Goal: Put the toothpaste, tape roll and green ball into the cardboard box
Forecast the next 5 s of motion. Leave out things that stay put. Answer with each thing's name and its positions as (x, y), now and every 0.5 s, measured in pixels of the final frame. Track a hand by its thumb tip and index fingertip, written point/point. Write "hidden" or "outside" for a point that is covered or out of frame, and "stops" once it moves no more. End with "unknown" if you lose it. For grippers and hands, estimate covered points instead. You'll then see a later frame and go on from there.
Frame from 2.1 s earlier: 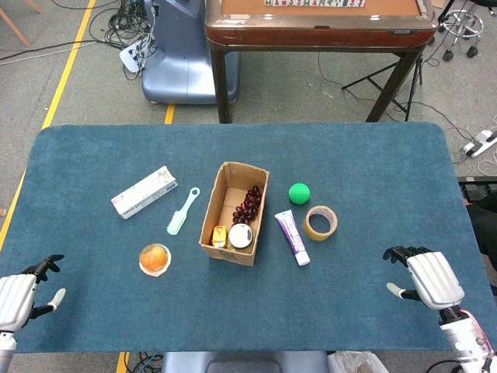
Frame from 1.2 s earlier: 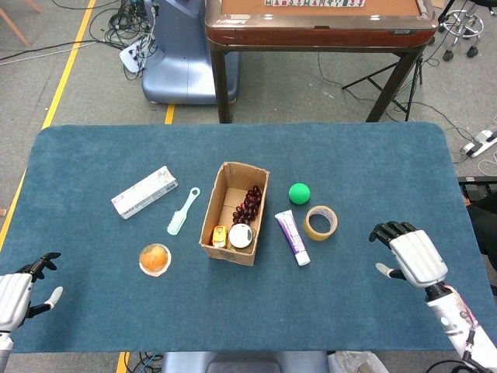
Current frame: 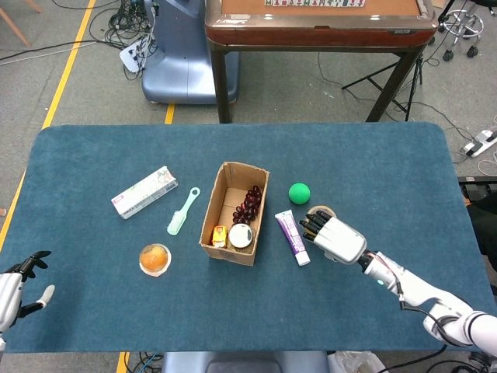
purple toothpaste tube: (293, 237) (293, 237) (293, 237) (292, 238) (292, 238) (292, 238) (290, 237) (289, 236) (289, 237) (287, 236) (283, 237)
left robot hand: (53, 286)/(50, 253) (51, 286)/(50, 258) (48, 286)/(41, 281) (42, 286)/(34, 286) (39, 286)/(32, 285) (40, 287)/(34, 282) (40, 287)/(36, 279) stops
right robot hand: (325, 254)/(304, 236) (319, 256)/(299, 238) (312, 257)/(294, 241) (304, 260)/(285, 244) (297, 261)/(279, 246) (299, 261)/(280, 246) (293, 259)/(276, 246) (290, 257)/(274, 247) (290, 257)/(276, 247) (289, 253)/(276, 242) (290, 247)/(280, 236)

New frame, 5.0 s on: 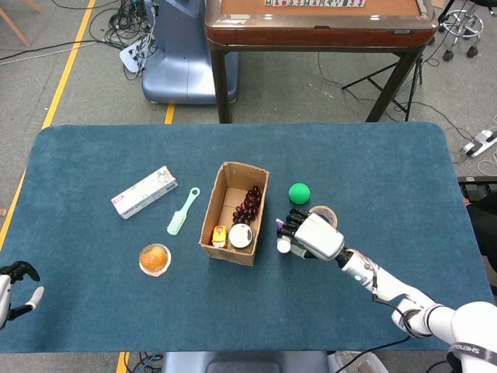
purple toothpaste tube: (283, 237) (284, 232) (292, 219) (280, 206) (257, 203) (244, 218) (231, 215) stops
right robot hand: (290, 247)/(280, 236) (300, 239)/(290, 226) (305, 230)/(296, 217) (298, 215)/(288, 200) (279, 203)/(268, 187) (267, 205)/(255, 185) (297, 214)/(280, 186) (333, 232)/(324, 215) (342, 243)/(334, 227) (338, 239)/(331, 226) (332, 233)/(326, 224)

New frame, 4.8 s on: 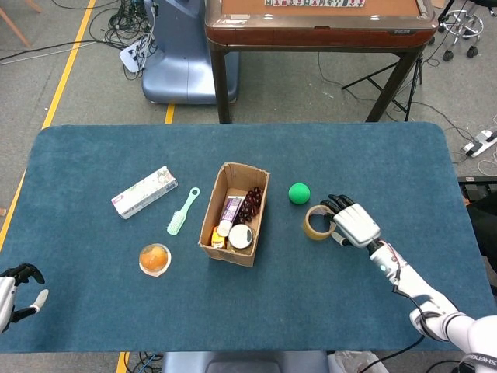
tan tape roll: (320, 222) (318, 222) (320, 220) (320, 207) (301, 188) (259, 189) (242, 197) (239, 198) stops
right robot hand: (332, 233)/(327, 224) (330, 233)/(325, 224) (330, 232)/(326, 222) (331, 221)/(327, 212) (314, 204)/(310, 196) (274, 206)/(267, 198) (260, 214)/(242, 195) (287, 202)/(267, 172) (317, 193)/(301, 161) (320, 204)/(306, 173) (307, 205)/(294, 175)

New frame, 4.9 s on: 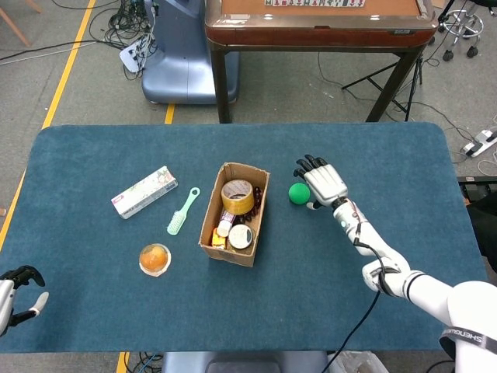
green ball: (299, 194) (299, 194) (299, 194) (300, 195) (300, 196) (308, 188) (310, 176) (273, 184) (245, 193) (246, 205) (247, 214)
right robot hand: (308, 204)/(294, 175) (304, 205)/(291, 176) (304, 207)/(292, 179) (305, 208)/(295, 183) (304, 208)/(297, 185) (312, 201)/(305, 176) (313, 190)/(307, 163) (279, 196)/(267, 169) (253, 205)/(236, 179) (273, 202)/(254, 169) (308, 202)/(290, 164)

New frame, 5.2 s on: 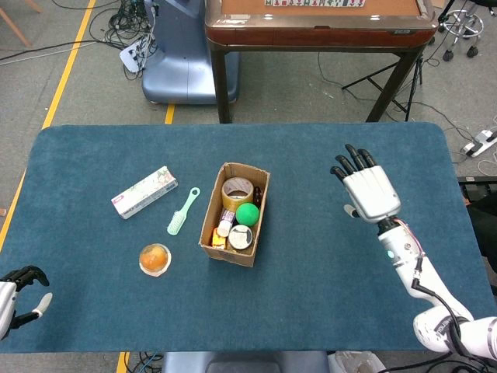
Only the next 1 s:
left robot hand: (51, 294)/(48, 284) (56, 289)/(56, 265) (61, 286)/(61, 261)
right robot hand: (346, 207)/(332, 171) (395, 240)/(392, 202) (418, 260)/(422, 223)

